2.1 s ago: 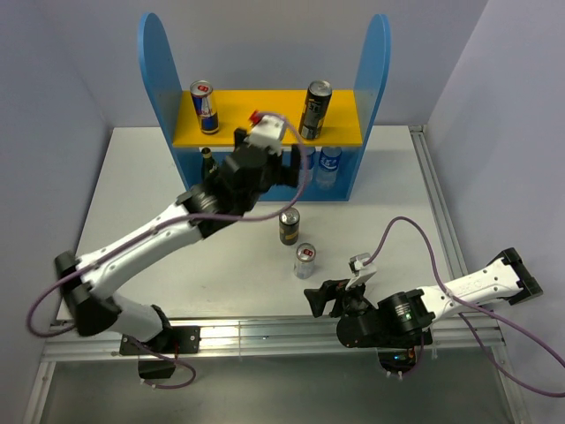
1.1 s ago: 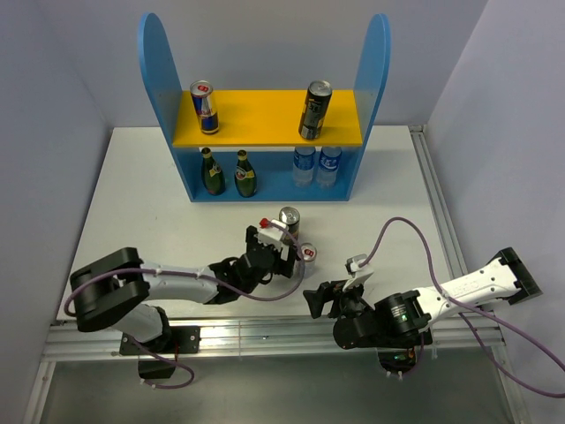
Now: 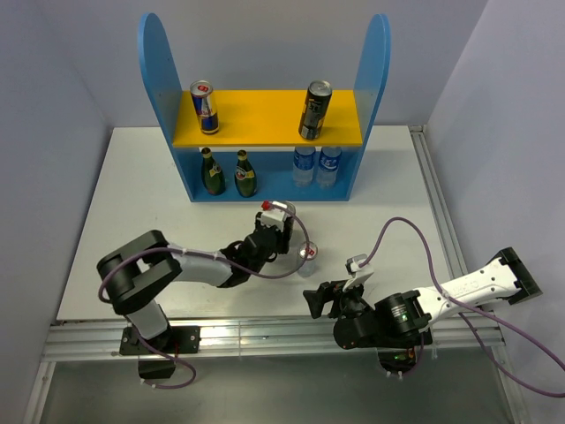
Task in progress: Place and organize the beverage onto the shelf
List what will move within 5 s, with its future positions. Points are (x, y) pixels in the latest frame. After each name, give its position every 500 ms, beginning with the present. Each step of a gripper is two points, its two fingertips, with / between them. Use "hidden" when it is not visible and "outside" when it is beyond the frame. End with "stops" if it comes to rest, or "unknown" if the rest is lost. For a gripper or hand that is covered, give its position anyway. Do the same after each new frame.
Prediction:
black and yellow can: (286, 221) (279, 180) (284, 140) (295, 123) (300, 113) stops
black and yellow can: (314, 110) (314, 110) (314, 110) (318, 109) (325, 109) stops
robot's left gripper: (276, 225)/(290, 230) (265, 198)/(282, 203) (269, 133)/(288, 138) (286, 122)/(304, 128) (291, 116)/(309, 121) (291, 115)/(311, 121) (276, 118)/(309, 126) (250, 161)/(285, 169) (260, 280)/(286, 298) (297, 279)/(324, 296) (291, 254)/(318, 264)
robot's right gripper: (304, 291)/(331, 283) (304, 291)/(331, 283) (304, 291)/(331, 283) (305, 291)/(331, 282) (305, 291)/(331, 282) (305, 291)/(331, 282) (305, 291)/(331, 282) (305, 292)/(331, 283) (314, 284)/(343, 281) (323, 282)/(353, 279) (323, 282)/(353, 279)

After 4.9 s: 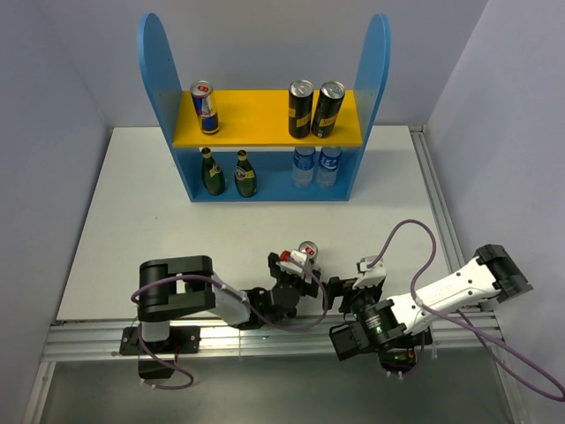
silver can with red tab: (306, 259) (298, 243) (271, 187) (240, 124) (233, 110) stops
robot's left gripper: (292, 258)/(320, 269) (296, 248)/(312, 255) (260, 182)/(281, 183) (234, 120)/(255, 120) (227, 117)/(246, 116) (220, 111)/(240, 110) (212, 114)/(246, 112) (209, 134)/(244, 132) (221, 215)/(253, 219) (188, 209)/(223, 207) (165, 206)/(199, 205)
robot's right gripper: (324, 282)/(355, 278) (321, 282)/(351, 279) (320, 282)/(350, 280) (318, 282)/(347, 280) (317, 283)/(346, 281) (317, 283)/(346, 281) (317, 283)/(346, 281) (317, 283)/(346, 281) (311, 286)/(342, 282) (286, 259)/(320, 255) (335, 223)/(365, 219)

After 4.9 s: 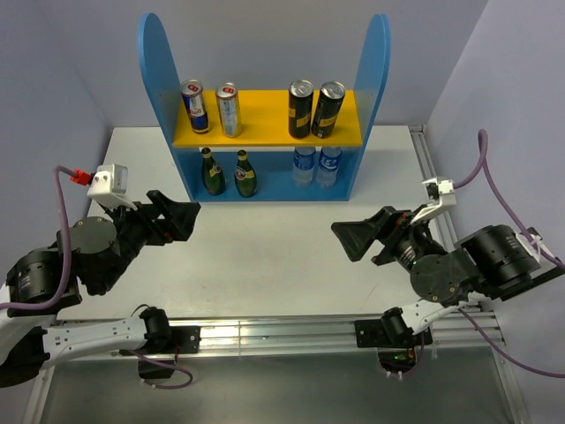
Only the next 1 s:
robot's right gripper: (332, 224)/(362, 220) (337, 226)/(367, 221) (347, 225)/(375, 220)

